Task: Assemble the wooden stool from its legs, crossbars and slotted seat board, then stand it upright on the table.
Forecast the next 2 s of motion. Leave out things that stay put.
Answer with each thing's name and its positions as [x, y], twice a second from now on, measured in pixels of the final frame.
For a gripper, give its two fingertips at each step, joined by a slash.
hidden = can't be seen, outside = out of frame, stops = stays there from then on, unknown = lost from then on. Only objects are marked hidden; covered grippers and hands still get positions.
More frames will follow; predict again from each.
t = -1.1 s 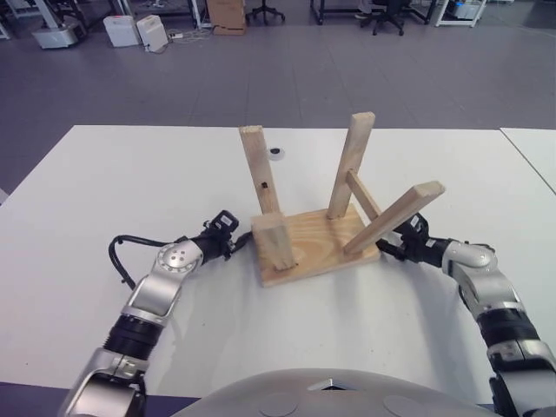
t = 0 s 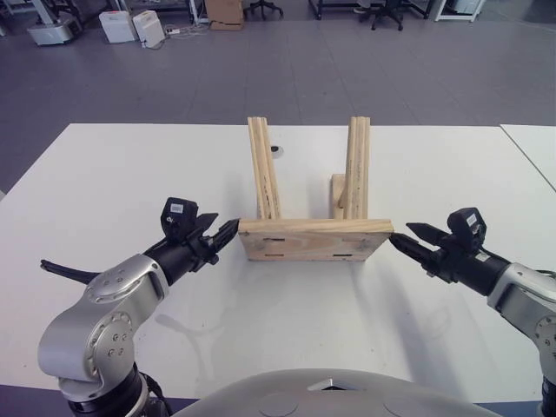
wooden stool: [313, 205] [313, 212] [313, 219] [313, 230] [314, 242]
left gripper: [239, 219]/[218, 214] [247, 242]/[234, 230] [255, 265]/[249, 247] [250, 252]/[246, 244] [236, 217]/[229, 227]
right gripper: [389, 236]/[406, 224] [380, 249]/[392, 234] [370, 262]/[377, 243] [383, 251]/[383, 242] [410, 222]/[402, 235]

